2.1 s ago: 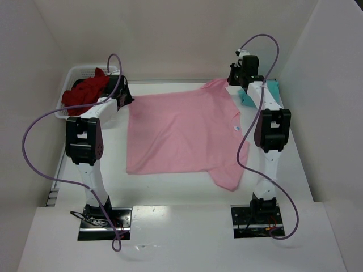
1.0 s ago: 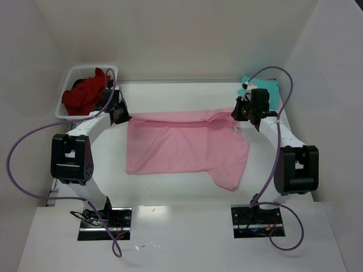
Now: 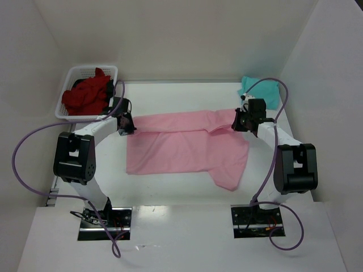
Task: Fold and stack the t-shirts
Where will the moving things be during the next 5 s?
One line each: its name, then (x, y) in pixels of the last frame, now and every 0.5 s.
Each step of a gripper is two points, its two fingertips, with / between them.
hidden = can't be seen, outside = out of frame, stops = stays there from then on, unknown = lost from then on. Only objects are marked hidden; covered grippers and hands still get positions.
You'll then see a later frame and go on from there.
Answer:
robot's left gripper: (132, 133)/(132, 133) (131, 135)/(135, 134) (125, 124)/(135, 120) (129, 127)/(136, 124) (129, 130)/(135, 126) (131, 127)/(131, 127) (127, 123)/(127, 123) stops
robot's right gripper: (232, 127)/(232, 127) (229, 128)/(240, 129) (233, 113)/(244, 115) (231, 121)/(239, 122) (230, 121)/(237, 122) (233, 124)/(233, 124) (235, 122)/(235, 122) (230, 122)/(235, 124) (232, 124)/(232, 124) (236, 122)/(236, 122) (240, 119)/(240, 119)

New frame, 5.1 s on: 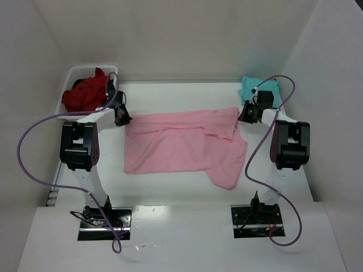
robot's left gripper: (127, 123)/(127, 123) (122, 126)/(132, 122) (125, 138)/(134, 134) (129, 142)/(136, 138) (128, 139)/(132, 136) (130, 136)/(130, 136) (126, 131)/(126, 131) (124, 134)/(124, 134) stops
robot's right gripper: (239, 119)/(240, 119) (234, 119)/(242, 121) (232, 125)/(240, 127) (231, 125)/(238, 127) (231, 126)/(238, 128) (231, 124)/(240, 127) (223, 131)/(231, 134) (222, 131)/(229, 134) (224, 132)/(224, 132) (229, 132)/(229, 132) (233, 133)/(233, 133)

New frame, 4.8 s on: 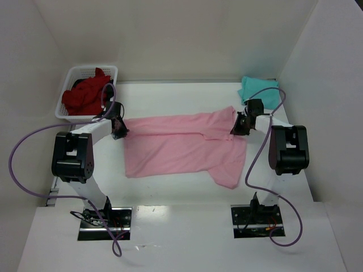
robot's left gripper: (124, 136)/(124, 136) (132, 138)/(136, 136) (129, 132)/(142, 129) (126, 135)/(138, 131) (127, 133)/(135, 130) (124, 127)/(133, 123) (126, 126)/(129, 124) (129, 122)/(129, 122) (127, 121)/(127, 121) (127, 120)/(132, 118) (126, 128)/(133, 124)
robot's right gripper: (232, 133)/(232, 133) (231, 132)/(235, 133) (229, 117)/(240, 122) (228, 119)/(238, 123) (232, 119)/(233, 120) (235, 120)/(235, 120) (234, 119)/(234, 120) (233, 120)/(233, 120) (240, 119)/(240, 119) (233, 117)/(241, 120) (232, 111)/(241, 115)

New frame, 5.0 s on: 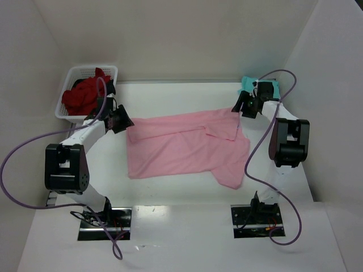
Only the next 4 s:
robot's left gripper: (126, 128)/(133, 124) (137, 135)/(137, 135) (135, 127)/(135, 127) (132, 121)/(132, 121) (130, 117)/(130, 117) (130, 115)/(130, 115) (131, 112)/(131, 112) (139, 128)/(139, 128) (140, 124)/(140, 124)
robot's right gripper: (232, 111)/(241, 115) (234, 116)/(235, 116) (226, 111)/(226, 111) (228, 114)/(228, 114) stops

